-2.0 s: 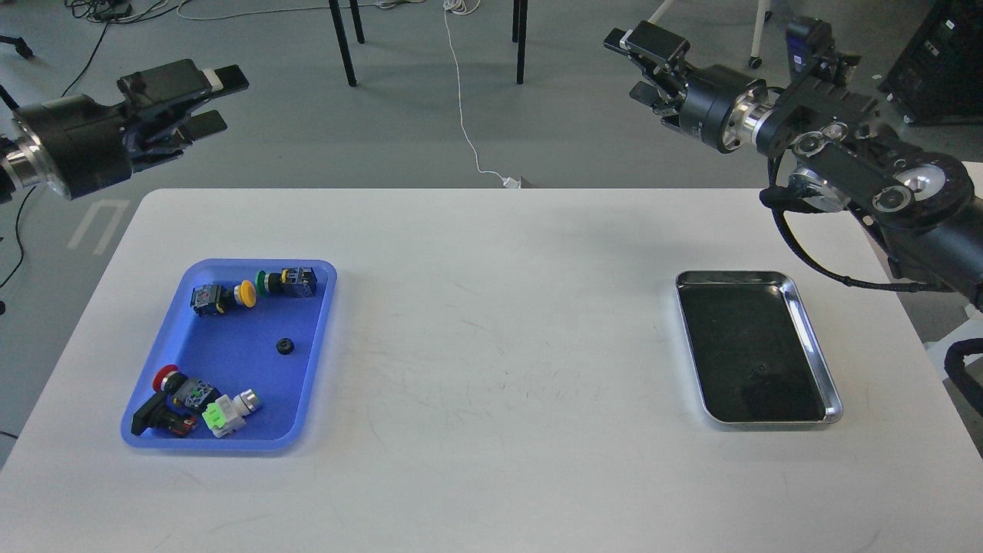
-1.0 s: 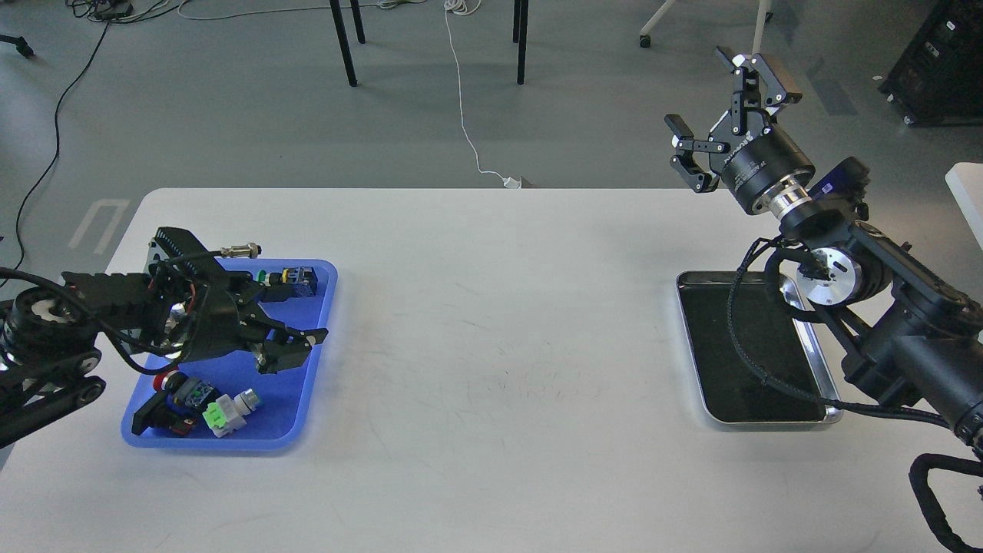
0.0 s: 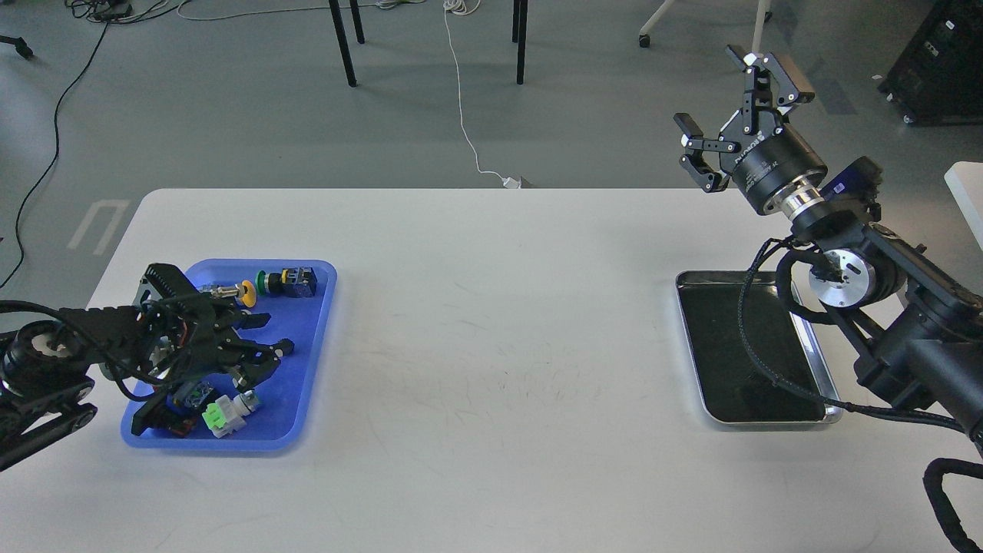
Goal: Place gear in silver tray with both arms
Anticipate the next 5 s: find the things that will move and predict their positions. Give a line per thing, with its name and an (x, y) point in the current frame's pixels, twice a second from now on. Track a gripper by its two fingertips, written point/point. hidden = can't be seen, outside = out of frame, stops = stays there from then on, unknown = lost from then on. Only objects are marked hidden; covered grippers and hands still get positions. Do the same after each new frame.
small black gear: (284, 346) (284, 346) (284, 346) (284, 346) (287, 346) hidden hidden hidden hidden hidden (551, 347)
robot's left gripper: (290, 349)/(267, 324) (294, 344)/(272, 319) (295, 348)/(274, 324) (301, 347)/(286, 330) (295, 352)/(285, 340) (294, 342)/(288, 336) (325, 225)/(318, 220) (526, 262)/(520, 256) (574, 288)/(569, 282) (554, 342)/(545, 332) (602, 329)/(560, 295)
robot's right gripper: (728, 49)/(680, 111) (728, 49)/(680, 112) (728, 48)/(679, 110) (726, 46)/(679, 108) (714, 49)/(669, 113) (720, 47)/(675, 111) (786, 18)/(736, 87) (846, 120)/(815, 185) (866, 147)/(833, 209) (873, 127)/(831, 190) (870, 85)/(827, 152)

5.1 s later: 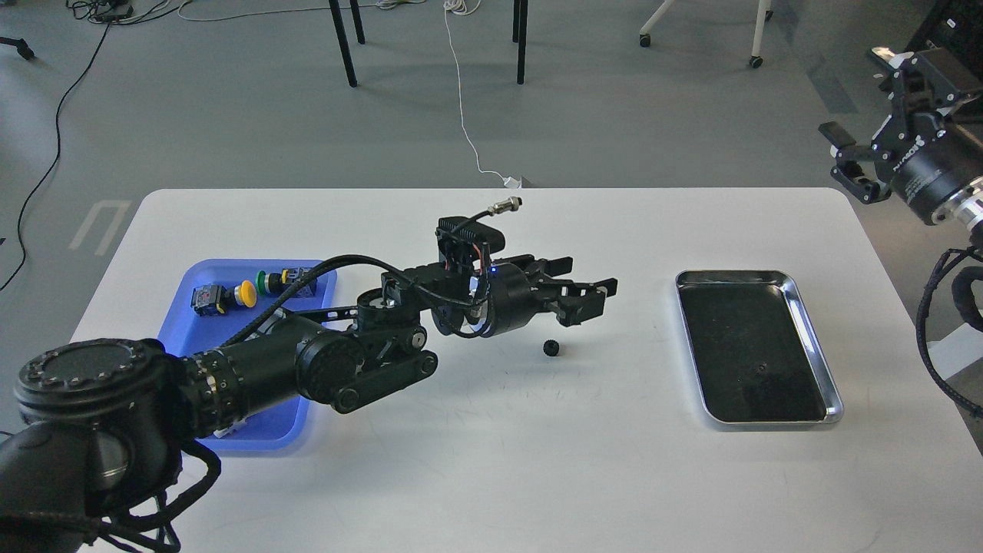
robot's left gripper: (613, 292)/(566, 269) (408, 32)/(429, 99) outside/(212, 35) outside/(177, 27) outside/(171, 27) outside/(164, 37) outside/(160, 37) outside/(144, 32) stops
robot's right gripper: (874, 51)/(829, 121) outside/(736, 69) (502, 153)/(545, 176) (503, 317)/(542, 290) (518, 352)/(549, 331) (535, 359)/(558, 337) (547, 353)/(553, 347) (567, 289)/(573, 283) (758, 323)/(766, 318) (722, 329)/(736, 321) (716, 315)/(763, 294)

